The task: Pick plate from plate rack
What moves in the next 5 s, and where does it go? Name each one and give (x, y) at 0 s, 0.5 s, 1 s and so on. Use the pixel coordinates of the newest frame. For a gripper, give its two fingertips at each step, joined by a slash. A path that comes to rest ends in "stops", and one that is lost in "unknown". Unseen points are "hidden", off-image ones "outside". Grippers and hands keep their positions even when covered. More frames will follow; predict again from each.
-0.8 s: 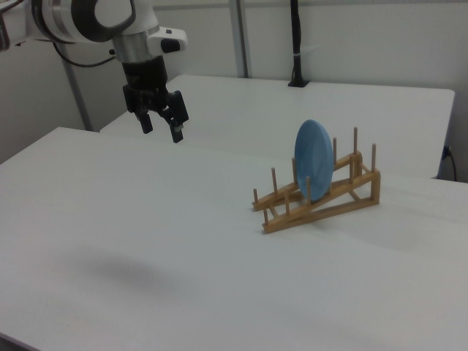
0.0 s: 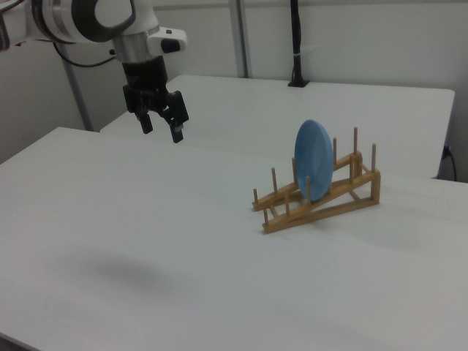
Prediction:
blue plate: (314, 161) (314, 161) (314, 161) (314, 161) (314, 161) (314, 155) (315, 147) (312, 139) (284, 134) (257, 130) (223, 156)
gripper: (179, 141)/(151, 133) (192, 130)/(164, 122) (246, 117)/(218, 111) (298, 122)/(270, 119) (326, 136)/(307, 135) (336, 147)/(317, 148) (333, 147)/(330, 147) (342, 135)/(341, 135) (331, 104)/(329, 104) (287, 126)/(285, 126) (221, 168)/(220, 168)

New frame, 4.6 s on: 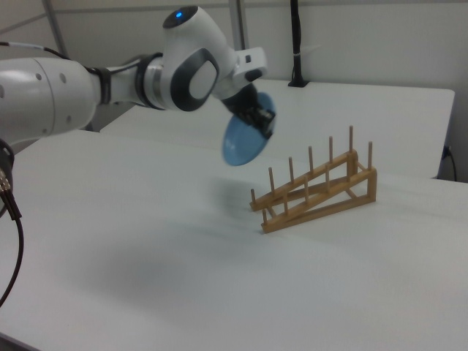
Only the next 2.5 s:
blue plate: (249, 129) (213, 168) (177, 207) (148, 240) stops
gripper: (268, 137)/(267, 136) (204, 182)/(202, 181) (185, 229)/(184, 229) (197, 223)/(177, 221) (193, 163)/(160, 162) (186, 135)/(154, 134)

